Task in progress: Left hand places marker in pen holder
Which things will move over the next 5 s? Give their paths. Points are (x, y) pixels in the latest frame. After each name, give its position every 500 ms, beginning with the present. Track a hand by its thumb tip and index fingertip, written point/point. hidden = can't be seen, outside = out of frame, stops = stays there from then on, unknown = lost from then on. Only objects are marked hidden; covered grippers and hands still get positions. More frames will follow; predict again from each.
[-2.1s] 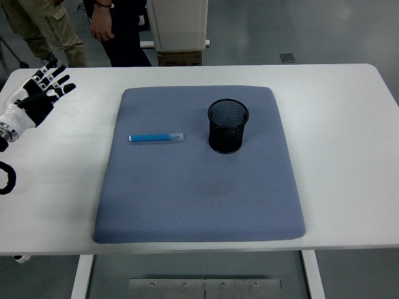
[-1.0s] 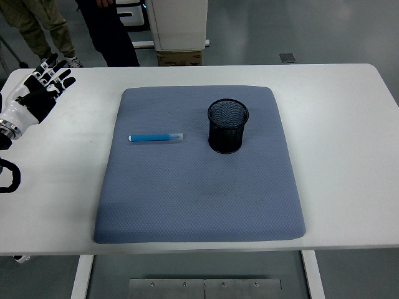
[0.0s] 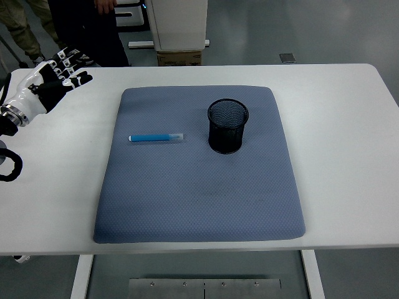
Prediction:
blue marker: (156, 137) (156, 137) (156, 137) (156, 137) (156, 137) (156, 137) (156, 137) (156, 137) (156, 137) (154, 141) (152, 149)
black and white robot hand: (92, 77)/(85, 64) (118, 89)/(112, 73) (135, 118)/(142, 79) (150, 132)/(163, 87) (147, 145)/(170, 104) (135, 152)/(167, 115) (139, 156)/(175, 122) (139, 159)/(177, 127) (134, 159)/(170, 129) (140, 157)/(166, 138) (150, 151)/(163, 148)

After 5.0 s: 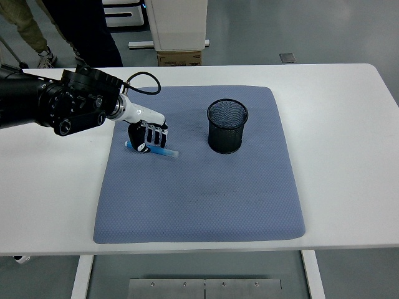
blue marker: (152, 149) (152, 150) (153, 151) (155, 149) (158, 146) (163, 139) (168, 129) (176, 118) (193, 112) (214, 107) (232, 107)
black and white robot hand: (150, 151)/(163, 148) (151, 153)/(165, 148) (152, 153)/(162, 151) (153, 152)/(163, 151) (156, 148)/(166, 148) (161, 141)/(172, 140) (166, 133)/(177, 131) (174, 121)/(185, 119) (190, 115)/(202, 113) (210, 110)/(223, 107) (228, 110)/(242, 106)

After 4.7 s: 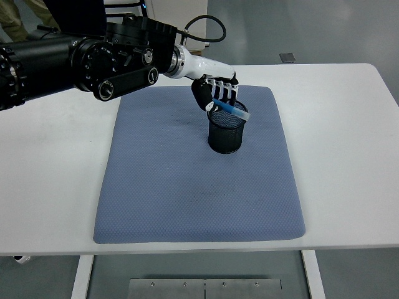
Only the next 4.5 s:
blue marker: (223, 105) (238, 108) (248, 105) (253, 103) (239, 115) (229, 122) stops
black and white robot hand: (218, 108)/(232, 105) (233, 111)/(247, 107) (243, 108)/(257, 101) (249, 107)/(261, 97) (247, 111)/(266, 90) (240, 96)/(258, 54) (202, 66)/(200, 15) (150, 57)/(132, 18) (121, 61)/(98, 36) (107, 64)/(84, 47)

